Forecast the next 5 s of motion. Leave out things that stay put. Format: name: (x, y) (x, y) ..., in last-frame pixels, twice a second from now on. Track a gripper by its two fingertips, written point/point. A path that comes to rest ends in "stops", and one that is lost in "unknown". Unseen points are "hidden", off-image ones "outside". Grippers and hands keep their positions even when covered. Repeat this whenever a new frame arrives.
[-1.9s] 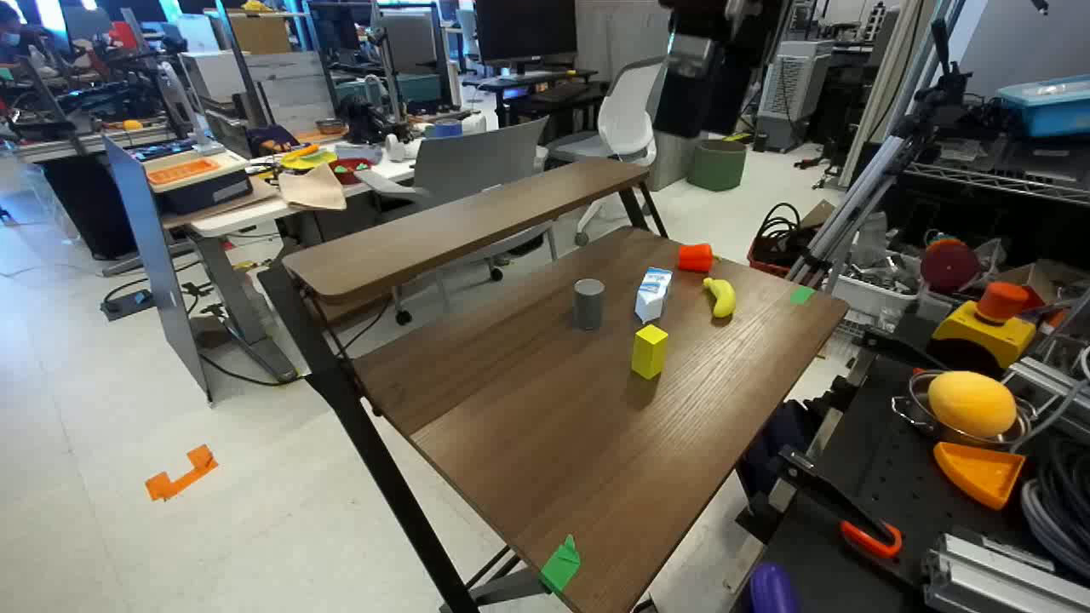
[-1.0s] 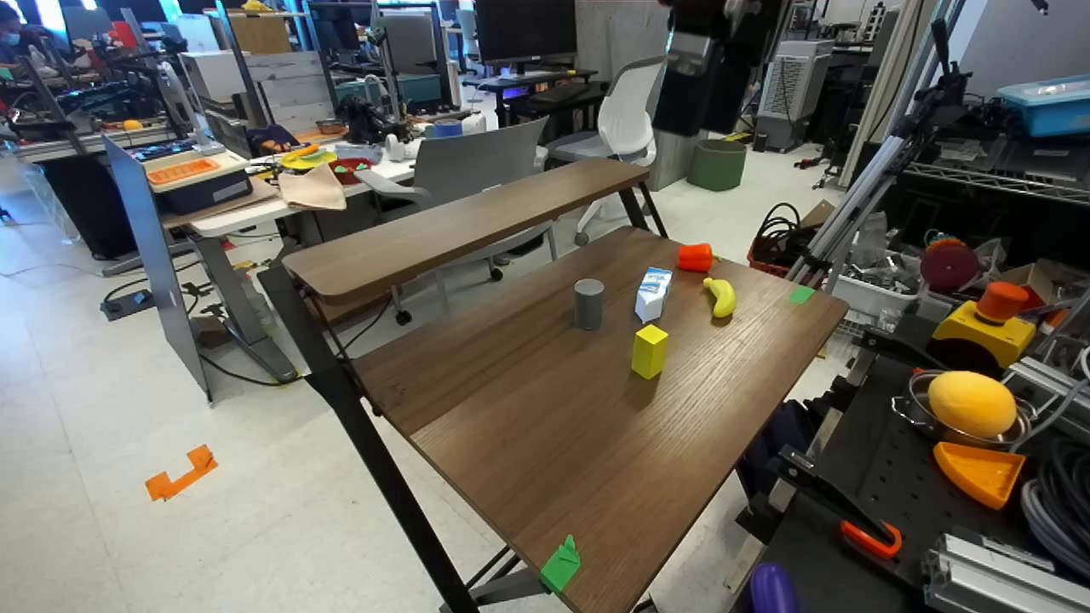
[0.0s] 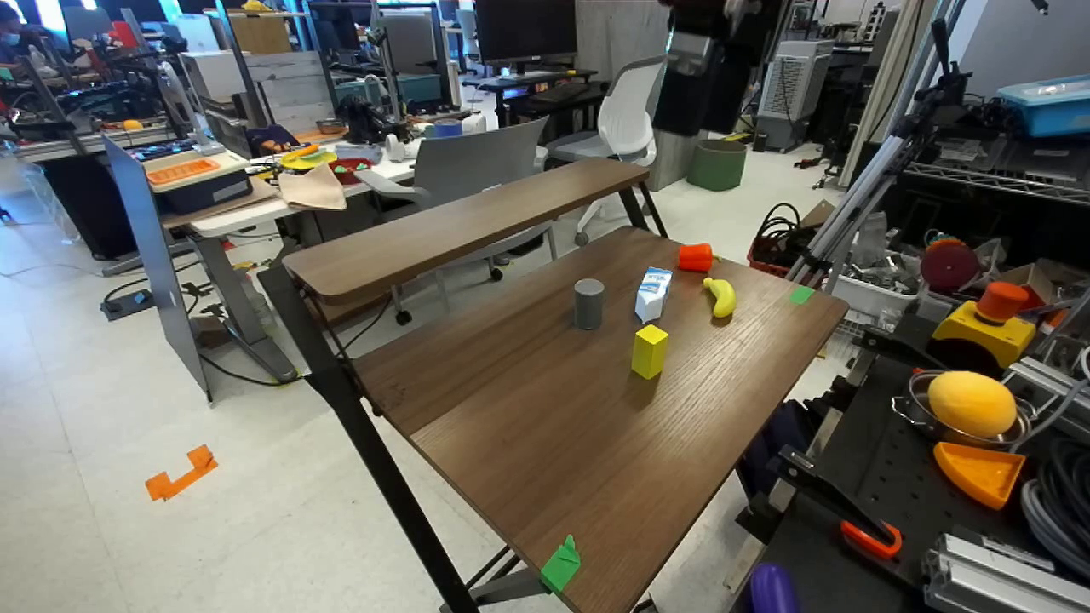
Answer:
yellow block: (649, 351) (649, 351) (649, 351) (649, 351) (649, 351) (649, 351) (649, 351) (649, 351) (649, 351) (649, 351) (635, 333)
gripper: (714, 129)/(678, 132) (719, 134)/(684, 139) (749, 114)/(710, 107) (761, 150)/(714, 149) (756, 205)/(703, 210) (733, 252)/(680, 263) (688, 268)/(637, 281) (675, 297)/(624, 313) (677, 315)/(629, 336) (680, 320)/(633, 343) (675, 332)/(639, 352)

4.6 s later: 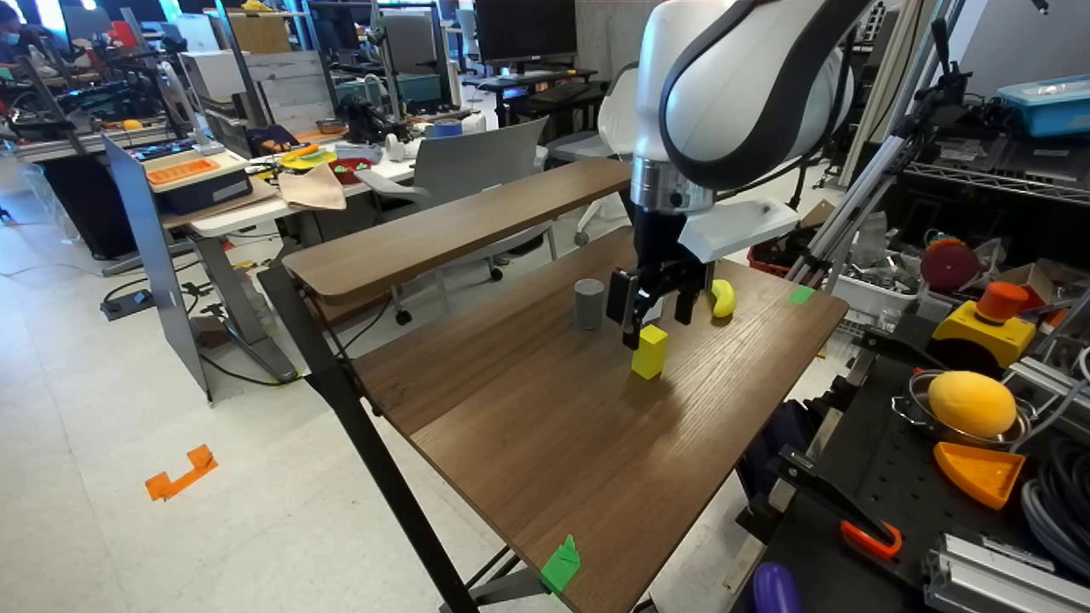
yellow block: (649, 351) (632, 329) (615, 307) (595, 280) (561, 256) (545, 264) (538, 269) hidden hidden hidden hidden
gripper: (681, 321)/(634, 345) (672, 336)/(641, 353) (659, 339)/(643, 348) (611, 271)/(595, 281) (565, 222)/(549, 233) (558, 259)/(542, 272) (538, 266)/(524, 282) (546, 296)/(534, 313) (555, 290)/(536, 323) (557, 283)/(528, 335) (525, 272)/(489, 326)

